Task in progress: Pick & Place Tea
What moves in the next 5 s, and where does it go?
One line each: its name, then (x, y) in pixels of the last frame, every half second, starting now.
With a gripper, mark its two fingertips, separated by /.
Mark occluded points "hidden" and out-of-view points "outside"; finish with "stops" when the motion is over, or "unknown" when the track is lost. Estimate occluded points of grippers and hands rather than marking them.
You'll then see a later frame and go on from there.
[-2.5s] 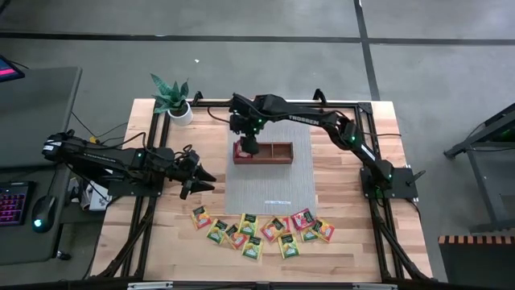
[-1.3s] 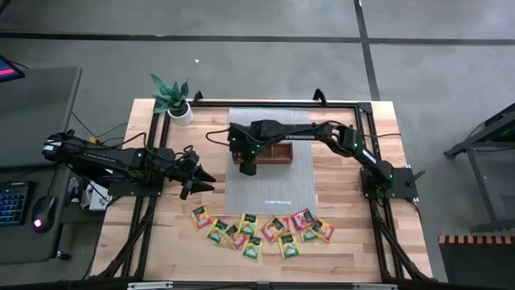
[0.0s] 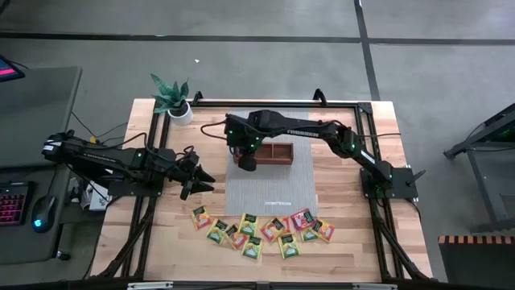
red tea bag: (303, 219) (303, 219) (303, 219) (303, 219) (303, 219) (303, 219) (302, 219) (301, 220) (296, 221) (298, 213) (295, 202)
green and yellow tea bag: (308, 231) (308, 231) (308, 231) (308, 231) (308, 231) (308, 231) (308, 231) (306, 232) (305, 233) (307, 225) (305, 213)
robot's right gripper: (244, 153)/(244, 153) (275, 158)/(275, 158) (303, 186)/(303, 186) (313, 209)/(313, 209) (310, 212)/(316, 209) (309, 217)/(316, 214) (306, 222)/(313, 219) (305, 221)/(310, 220) (307, 220)/(307, 220) (304, 213)/(304, 213) (301, 201)/(301, 201)

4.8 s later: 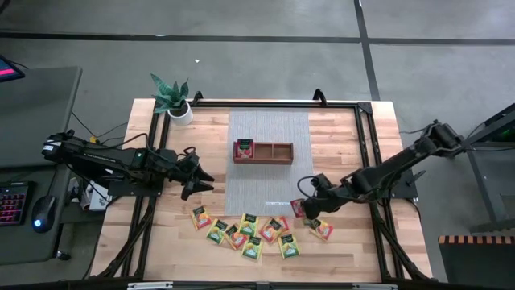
red tea bag: (300, 207) (292, 198) (291, 195) (291, 196) (290, 198) (289, 200) (291, 204) stops
green and yellow tea bag: (309, 219) (302, 208) (300, 204) (300, 205) (300, 206) stops
robot's left gripper: (214, 181)/(214, 188) (216, 174)/(216, 182) (217, 171)/(217, 178) (215, 162)/(218, 169) (225, 175)/(224, 184) (251, 186)/(250, 198) (272, 193)/(268, 211) (279, 202)/(274, 217) (282, 202)/(279, 216) (281, 205)/(278, 218) (282, 210)/(278, 220)
robot's right gripper: (306, 206)/(306, 206) (299, 195)/(299, 195) (298, 194)/(298, 194) (298, 195)/(298, 195) (297, 197)/(297, 197) (296, 198)/(296, 198) (298, 202)/(298, 202) (299, 204)/(299, 204) (299, 205)/(299, 205) (296, 204)/(296, 204) (296, 203)/(296, 203)

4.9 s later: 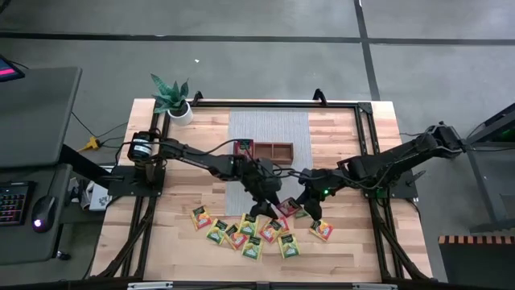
red tea bag: (289, 207) (290, 208) (290, 208) (289, 205) (289, 204) (289, 204) (288, 205) (287, 197) (281, 155) (258, 134) (249, 136)
green and yellow tea bag: (300, 210) (300, 209) (300, 209) (299, 205) (285, 202) stops
robot's left gripper: (281, 209)/(277, 219) (286, 208)/(283, 215) (289, 204)/(288, 211) (291, 204)/(291, 210) (296, 200)/(296, 205) (293, 203)/(293, 203) (294, 202)/(294, 202) (295, 195)/(295, 195) (288, 146)/(288, 146) (255, 123)/(255, 123) (250, 130)/(250, 130)
robot's right gripper: (296, 203)/(296, 203) (295, 202)/(295, 202) (295, 201)/(295, 201) (294, 201)/(294, 201) (294, 201)/(294, 201) (295, 202)/(295, 202) (295, 205)/(296, 202) (306, 196)/(308, 188) (316, 179)/(318, 172) (316, 175)/(318, 168) (315, 172)/(317, 165)

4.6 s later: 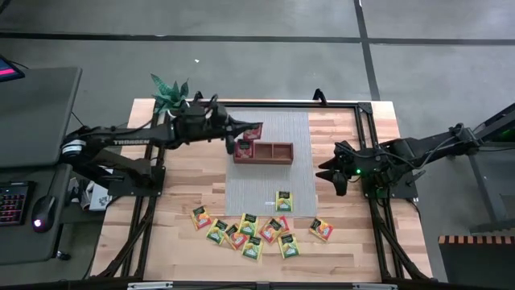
red tea bag: (253, 131) (249, 137) (246, 137) (246, 145) (245, 148) stops
robot's left gripper: (251, 124)/(251, 124) (249, 130)/(249, 130) (243, 133)/(243, 133) (247, 138)/(247, 138) (246, 140)/(246, 140) (245, 139)/(245, 139) (244, 137)/(247, 142) (245, 128)/(247, 133) (250, 155)/(249, 160) (250, 169)/(251, 175) (253, 175)/(255, 180)
robot's right gripper: (316, 175)/(318, 168) (314, 172)/(317, 165) (314, 172)/(317, 165) (314, 171)/(317, 165) (314, 171)/(317, 165) (314, 171)/(317, 165) (314, 171)/(317, 165) (314, 171)/(317, 165) (308, 175)/(311, 167) (295, 185)/(296, 184) (291, 197)/(291, 197)

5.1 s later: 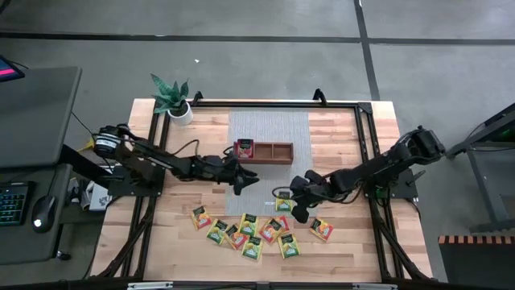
robot's left gripper: (258, 175)/(260, 180) (272, 187)/(274, 192) (271, 188)/(273, 193) (271, 190)/(273, 195) (279, 193)/(281, 198) (275, 197)/(279, 202) (273, 197)/(278, 200) (271, 197)/(276, 199) (274, 193)/(280, 196) (270, 191)/(276, 194) (275, 198)/(282, 200)
robot's right gripper: (291, 200)/(291, 200) (287, 205)/(287, 205) (286, 205)/(286, 205) (287, 205)/(287, 205) (286, 206)/(286, 206) (285, 211)/(285, 211) stops

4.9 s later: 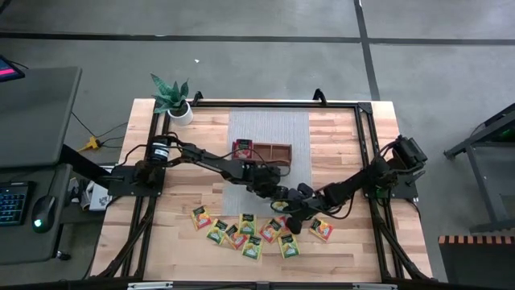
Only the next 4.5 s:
green and yellow tea bag: (280, 204) (281, 205) (281, 205) (283, 205) (285, 206) (287, 198) (284, 179) (275, 157) (268, 144) (265, 145)
robot's left gripper: (275, 197)/(281, 199) (276, 197)/(281, 199) (279, 199)/(279, 199) (280, 199)/(280, 199) (281, 198)/(281, 198) (283, 192)/(283, 192) (284, 175)/(284, 175) (270, 152)/(270, 152) (262, 141)/(262, 141) (259, 139)/(259, 139)
robot's right gripper: (283, 210)/(283, 210) (283, 210)/(283, 210) (283, 210)/(283, 210) (283, 212)/(283, 212) (285, 200)/(285, 200) (297, 181)/(297, 181) (304, 170)/(304, 170) (309, 165)/(309, 165) (311, 161)/(311, 161) (311, 160)/(311, 160)

